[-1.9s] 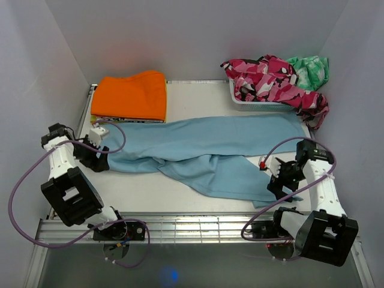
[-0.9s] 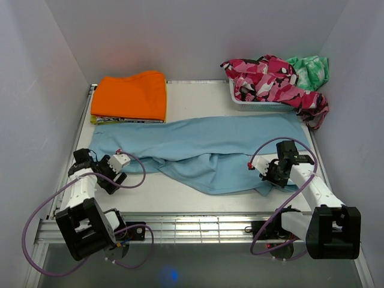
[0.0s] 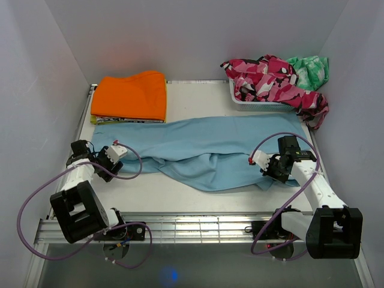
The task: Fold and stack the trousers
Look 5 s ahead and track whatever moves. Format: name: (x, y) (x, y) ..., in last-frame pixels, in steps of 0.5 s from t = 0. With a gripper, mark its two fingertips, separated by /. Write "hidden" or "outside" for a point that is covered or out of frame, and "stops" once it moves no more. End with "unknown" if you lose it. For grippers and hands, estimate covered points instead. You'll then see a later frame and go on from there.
light blue trousers: (205, 150) (205, 149) (201, 146) (203, 146) (203, 146) (198, 138) (199, 139) (199, 139) (199, 139) (198, 142) (196, 146)
robot's left gripper: (109, 164)/(117, 174) (113, 170)/(113, 170) (93, 141)/(94, 142) (116, 168)/(124, 180) (119, 172)/(119, 172) (110, 123)/(110, 123) (108, 121)/(120, 125) (96, 144)/(102, 147) (99, 148)/(108, 155) (101, 142)/(101, 142) (88, 134)/(88, 134)
robot's right gripper: (275, 178)/(275, 178) (276, 177)/(276, 176) (293, 164)/(294, 164) (290, 159)/(290, 159) (291, 157)/(291, 156) (292, 133)/(293, 133) (279, 140)/(279, 140) (280, 140)/(280, 140) (280, 141)/(280, 141) (281, 141)/(281, 140) (291, 140)/(291, 140)

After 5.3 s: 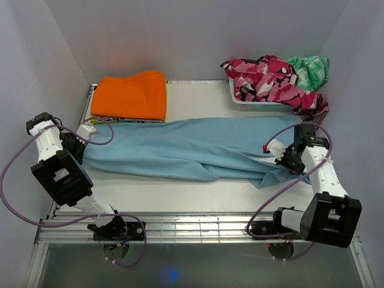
light blue trousers: (194, 149) (191, 155) (190, 158) (190, 158) (190, 158) (190, 158) (190, 158) (189, 156) (194, 157) (196, 162) (196, 164)
robot's left gripper: (81, 163)/(81, 163) (72, 145)/(85, 153) (89, 169)/(101, 174) (104, 165)/(117, 171) (105, 173)/(118, 178) (104, 172)/(118, 177) (104, 172)/(118, 177) (103, 172)/(117, 176) (101, 171)/(113, 174) (90, 174)/(105, 180) (92, 169)/(107, 173)
robot's right gripper: (293, 172)/(293, 172) (294, 165)/(303, 152) (294, 174)/(299, 166) (276, 172)/(285, 166) (270, 175)/(274, 174) (274, 161)/(282, 158) (266, 172)/(273, 171) (276, 164)/(276, 164) (316, 173)/(316, 173) (310, 185)/(324, 179) (287, 177)/(293, 174)

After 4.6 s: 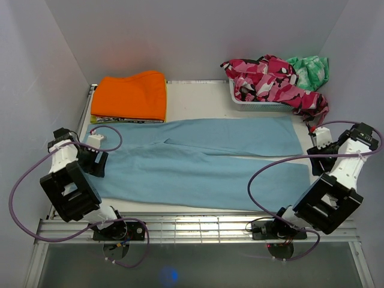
light blue trousers: (196, 164) (196, 164) (200, 162) (200, 163) (202, 169) (203, 172) (203, 175) (203, 175) (203, 175) (203, 175) (205, 170)
robot's left gripper: (88, 169)/(104, 175) (95, 173)/(108, 176) (102, 178)/(113, 182) (97, 144)/(109, 145) (103, 163)/(112, 165) (82, 112)/(96, 122) (95, 124)/(102, 131) (104, 137)/(109, 142) (105, 137)/(109, 142) (108, 140)/(108, 140) (105, 127)/(106, 128)
robot's right gripper: (313, 174)/(324, 169) (287, 179)/(292, 176) (295, 153)/(300, 151) (275, 139)/(278, 138) (288, 157)/(290, 156) (288, 145)/(300, 133) (288, 130)/(298, 118) (288, 130)/(295, 118) (285, 134)/(290, 125) (285, 136)/(285, 136) (293, 122)/(293, 122)

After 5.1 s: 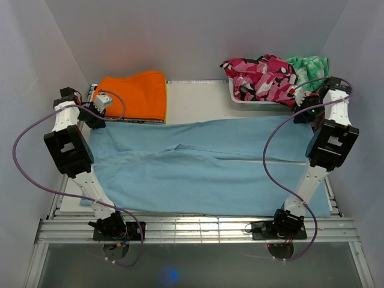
light blue trousers: (206, 168) (206, 164) (207, 152) (206, 156) (206, 165) (204, 172) (198, 179) (198, 179) (200, 170) (205, 171) (207, 173)
robot's left gripper: (105, 125)/(105, 126) (99, 120)/(100, 120) (93, 110)/(93, 111) (84, 109)/(84, 109) (94, 140)/(94, 141) (92, 148)/(92, 148) (86, 158)/(86, 158) (92, 175)/(93, 175) (95, 162)/(96, 162) (92, 148)/(93, 148) (102, 184)/(103, 184)
robot's right gripper: (295, 122)/(295, 122) (302, 119)/(302, 119) (307, 99)/(308, 99) (308, 77)/(308, 77) (302, 138)/(302, 137) (307, 153)/(307, 153) (305, 185)/(305, 184) (296, 200)/(296, 200) (304, 175)/(304, 175) (319, 149)/(319, 149) (316, 173)/(316, 172)

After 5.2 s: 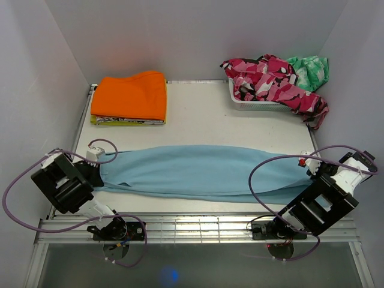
robot's left gripper: (102, 184)/(102, 184) (81, 160)/(94, 171) (82, 155)/(94, 158) (80, 160)/(93, 157) (91, 159)/(95, 157) (86, 155)/(93, 153) (89, 158)/(95, 156) (95, 157)/(97, 156) (97, 161)/(101, 159) (97, 153)/(97, 153) (97, 155)/(99, 154)
robot's right gripper: (315, 181)/(315, 180) (332, 185)/(341, 170) (318, 184)/(327, 169) (293, 187)/(300, 177) (294, 190)/(300, 183) (296, 192)/(300, 187) (301, 192)/(304, 187) (301, 192)/(303, 187) (300, 193)/(304, 187) (301, 193)/(305, 187) (304, 193)/(308, 187)

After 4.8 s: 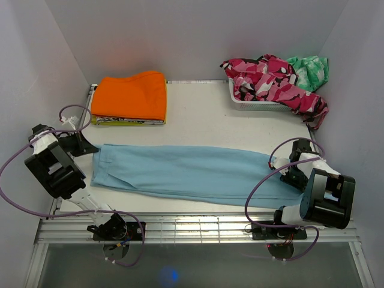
robot's left gripper: (97, 150)/(97, 150) (88, 157)/(96, 154) (92, 175)/(99, 174) (92, 177)/(98, 176) (95, 179)/(96, 179) (94, 181)/(98, 180) (90, 175)/(90, 175) (87, 177)/(87, 177) (77, 176)/(91, 174) (120, 157)/(128, 166) (131, 171)/(137, 173)
robot's right gripper: (303, 193)/(307, 187) (304, 192)/(308, 185) (300, 191)/(305, 183) (299, 190)/(304, 183) (299, 190)/(304, 183) (299, 190)/(304, 183) (299, 190)/(304, 183) (290, 191)/(298, 178) (286, 180)/(296, 167) (292, 208)/(296, 198) (297, 198)/(302, 190)

